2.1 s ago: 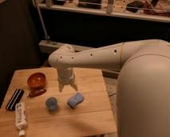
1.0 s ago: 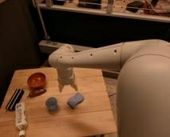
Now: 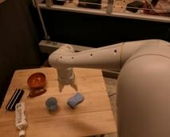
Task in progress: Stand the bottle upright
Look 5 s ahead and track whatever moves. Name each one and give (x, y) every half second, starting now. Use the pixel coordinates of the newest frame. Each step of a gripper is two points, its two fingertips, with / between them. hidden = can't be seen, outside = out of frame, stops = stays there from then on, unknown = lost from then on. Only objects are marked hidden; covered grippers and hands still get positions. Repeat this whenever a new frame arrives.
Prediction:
robot's right gripper: (60, 90)/(77, 88) (60, 90)/(77, 88) (49, 99)/(66, 94) (36, 112)/(54, 104) (28, 120)/(47, 111) (25, 123)/(44, 114) (20, 128)/(39, 118) (20, 128)/(39, 118) (18, 128)/(38, 119) (15, 130)/(34, 120) (12, 135)/(32, 124)

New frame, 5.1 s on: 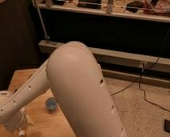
robot's right gripper: (12, 135)/(32, 124) (11, 135)/(31, 124) (12, 135)/(32, 122) (7, 134)/(26, 120) (8, 135)/(27, 123) (11, 135)/(29, 125) (10, 135)/(29, 125) (11, 135)/(30, 124) (11, 135)/(30, 123) (10, 135)/(29, 124) outside/(28, 125)

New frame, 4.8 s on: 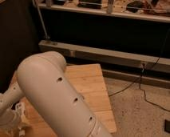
white plastic bottle: (21, 119) (21, 119) (21, 119) (20, 119) (19, 118) (18, 118) (18, 118) (19, 117) (19, 117) (19, 116) (19, 115)
robot's right gripper: (10, 135)/(28, 124) outside/(28, 126) outside/(28, 128) outside/(27, 128) outside/(26, 129) (16, 135)/(24, 131) (16, 135)/(25, 130) (16, 134)/(25, 129) (16, 134)/(25, 128) (16, 133)/(25, 127) (16, 132)/(25, 126)

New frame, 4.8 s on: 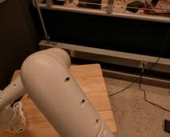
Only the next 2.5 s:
white plastic bottle: (19, 115) (19, 115) (20, 112) (21, 111) (21, 110) (20, 110)
robot's right gripper: (16, 132)/(25, 127) (16, 130)/(25, 125) (16, 128)/(25, 122) (18, 127)/(27, 121) (18, 125)/(27, 119) (15, 125)/(25, 120)

